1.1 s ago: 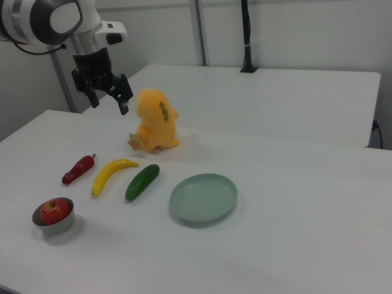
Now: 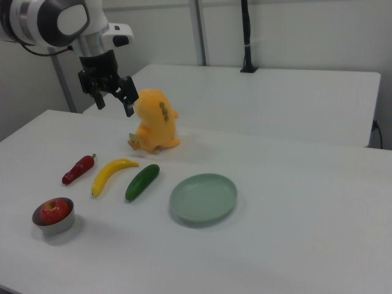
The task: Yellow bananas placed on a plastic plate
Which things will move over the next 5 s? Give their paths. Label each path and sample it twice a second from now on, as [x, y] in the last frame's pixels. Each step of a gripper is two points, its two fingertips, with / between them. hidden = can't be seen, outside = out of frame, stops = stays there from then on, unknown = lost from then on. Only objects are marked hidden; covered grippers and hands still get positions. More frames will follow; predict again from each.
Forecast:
yellow banana: [110, 173] [110, 173] [110, 173] [110, 173] [110, 173] [108, 174] [105, 176] [104, 175] [107, 168] [128, 152] [153, 151]
gripper: [130, 114]/[104, 108] [130, 115]/[104, 108] [134, 128]/[108, 122] [120, 150]/[96, 145] [126, 166]/[104, 161] [125, 176]/[104, 170] [119, 178]/[101, 174] [113, 180]/[107, 179] [115, 169]/[108, 168] [132, 147]/[125, 145] [170, 148]/[162, 147]

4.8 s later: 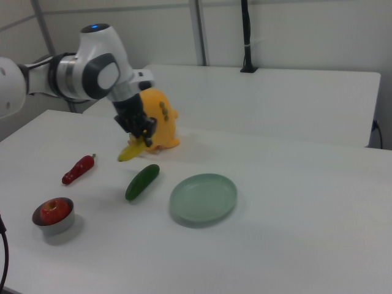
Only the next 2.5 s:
yellow banana: [138, 144] [168, 158] [189, 173] [203, 189] [208, 194] [208, 194]
gripper: [151, 145]/[144, 143] [184, 155]/[176, 154] [205, 177]/[197, 175] [212, 188]/[201, 184] [219, 177]/[195, 169] [185, 133]/[162, 124]

